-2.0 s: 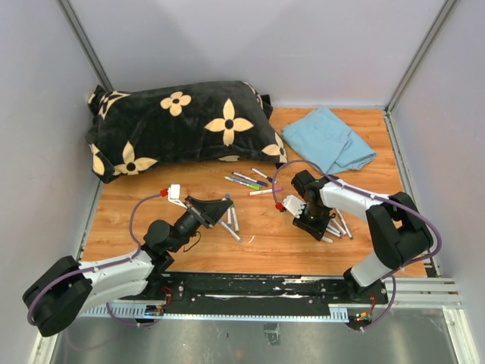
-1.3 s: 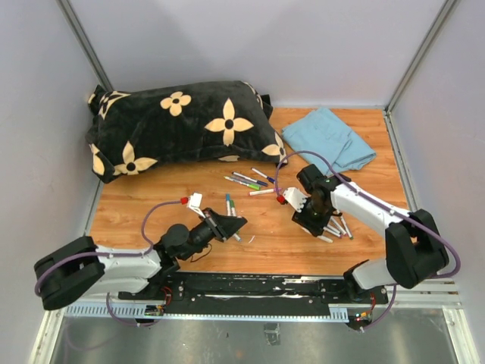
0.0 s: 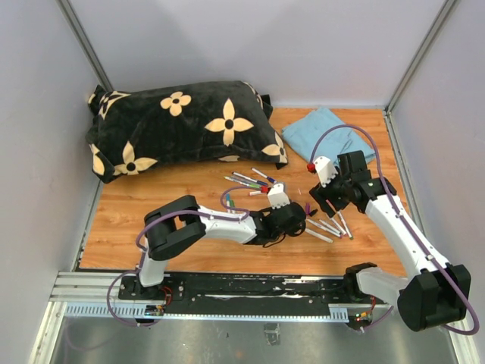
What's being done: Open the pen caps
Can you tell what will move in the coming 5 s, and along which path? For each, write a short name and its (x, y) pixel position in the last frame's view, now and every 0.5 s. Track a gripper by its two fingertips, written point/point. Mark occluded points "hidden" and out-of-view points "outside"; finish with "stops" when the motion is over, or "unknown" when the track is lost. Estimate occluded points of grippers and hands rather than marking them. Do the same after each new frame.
robot's left gripper: (298, 220)/(299, 220) (294, 217)/(298, 217) (290, 217)/(299, 215) (262, 219)/(272, 218) (228, 224)/(243, 221) (215, 230)/(227, 226) (219, 229)/(231, 225) (222, 231)/(230, 229) (214, 233)/(218, 232) (210, 230)/(215, 229) (210, 232)/(212, 231)
robot's right gripper: (323, 208)/(336, 195) (323, 208)/(338, 194) (323, 208)/(338, 193) (323, 207)/(338, 193) (321, 208)/(335, 193) (321, 208)/(335, 193) (321, 209)/(335, 194) (321, 209)/(335, 194) (320, 209)/(335, 194) (317, 210)/(331, 195) (299, 219)/(307, 201)

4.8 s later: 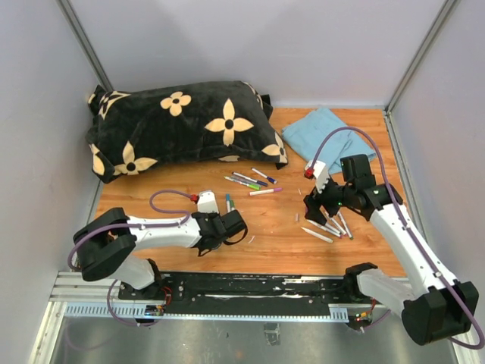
white marker with lavender tip: hidden hidden (259, 209) (263, 204) (271, 195) (283, 188) (287, 190) (289, 193) (290, 195) stops
lavender pen cap: hidden hidden (262, 193) (265, 187) (272, 177) (283, 173) (286, 174) (288, 177) (289, 179) (288, 181) (286, 183)
robot's left gripper: (212, 230)/(214, 229) (219, 223)/(221, 223) (248, 208)/(250, 207) (266, 200)/(267, 200) (271, 191)/(272, 191) (283, 187)/(285, 187) (286, 188)/(291, 189) (259, 192)/(264, 203) (262, 205)/(263, 225) (215, 178)/(236, 174) (226, 186)/(246, 183)
robot's right gripper: (306, 216)/(317, 199) (285, 214)/(289, 195) (282, 215)/(285, 195) (283, 206)/(289, 190) (279, 208)/(284, 194) (276, 205)/(281, 194) (280, 201)/(280, 199) (281, 202)/(282, 201) (283, 204)/(284, 202) (287, 203)/(288, 201) (285, 207)/(285, 205)

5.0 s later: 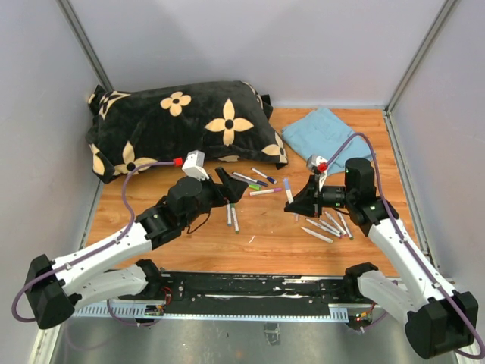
lavender pen cap: (286, 184) (286, 185) (285, 185) (285, 185) (286, 185) (286, 184) (286, 184) (285, 186) (283, 186) (282, 185) (270, 170)
robot's left gripper: (226, 186)/(246, 182) (241, 187)/(253, 182) (246, 182)/(260, 175) (204, 188)/(219, 182) (197, 184)/(212, 181) (190, 183)/(205, 181) (220, 189)/(243, 190) (263, 187)/(274, 195) (283, 182)/(289, 187) (288, 187)/(289, 187) (279, 176)/(280, 176)

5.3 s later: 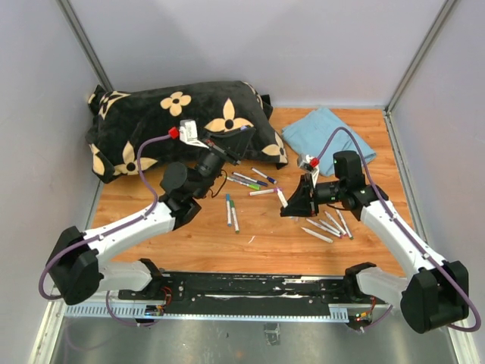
white marker with lavender tip: (283, 201) (294, 216) (303, 224) (301, 230) stops
lavender pen cap: (244, 128) (237, 159) hidden hidden hidden hidden hidden hidden hidden hidden hidden
robot's left gripper: (252, 128)/(253, 128) (246, 157)/(246, 156) (231, 187)/(232, 186) (230, 197)/(231, 196) (234, 204)/(235, 204) (236, 206)/(237, 206) (239, 207)/(240, 207) (241, 209)/(242, 209) (256, 212)/(257, 212) (276, 218)/(277, 218) (277, 215)/(279, 215)
robot's right gripper: (280, 212)/(280, 211) (293, 221)/(294, 219) (310, 230)/(311, 228) (311, 233)/(312, 231) (308, 240)/(308, 238) (311, 240)/(312, 238) (312, 239)/(313, 237) (311, 241)/(313, 236) (309, 241)/(312, 229) (321, 219)/(337, 201) (323, 213)/(341, 196)

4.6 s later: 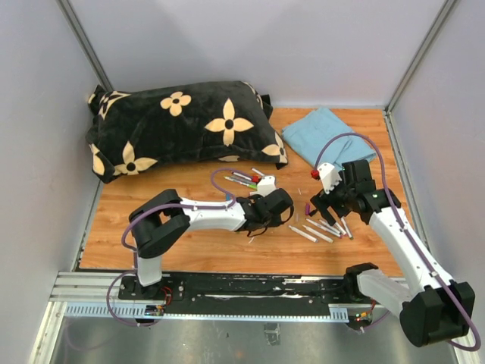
robot's left gripper: (277, 218)/(278, 218) (276, 215)/(279, 215) (273, 215)/(280, 215) (275, 207)/(282, 207) (256, 209)/(275, 215) (219, 209)/(241, 213) (212, 215)/(230, 218) (219, 211)/(231, 212) (222, 213)/(230, 214) (224, 210)/(225, 211) (219, 206)/(220, 206)
robot's right gripper: (323, 215)/(340, 198) (323, 213)/(341, 196) (323, 214)/(341, 196) (323, 214)/(341, 196) (320, 215)/(338, 197) (316, 219)/(331, 199) (315, 219)/(330, 199) (316, 219)/(330, 199) (315, 219)/(330, 199) (314, 220)/(328, 200) (299, 221)/(310, 194)

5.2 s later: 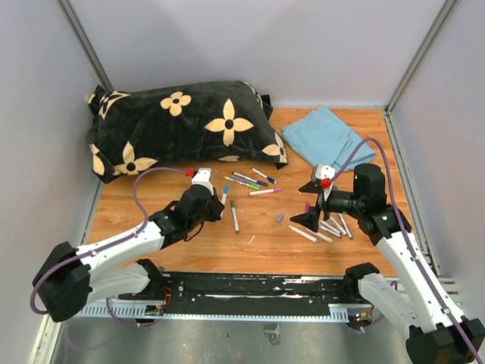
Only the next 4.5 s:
white marker with blue cap: (223, 201) (256, 199) (273, 190) (278, 189) (279, 194) (281, 202) (283, 208) stops
robot's left gripper: (222, 205)/(222, 205) (256, 202)/(256, 202) (274, 194)/(274, 194) (280, 194)/(281, 194) (256, 189)/(265, 198) (266, 187)/(274, 202) (281, 193)/(285, 201) (284, 197)/(285, 197) stops
robot's right gripper: (290, 218)/(298, 190) (278, 214)/(283, 195) (273, 212)/(278, 197) (273, 206)/(274, 205) (277, 210)/(277, 208) (281, 223)/(281, 221) (282, 226)/(282, 224) (282, 227)/(282, 225) (282, 229)/(280, 215) (279, 218)/(278, 215)

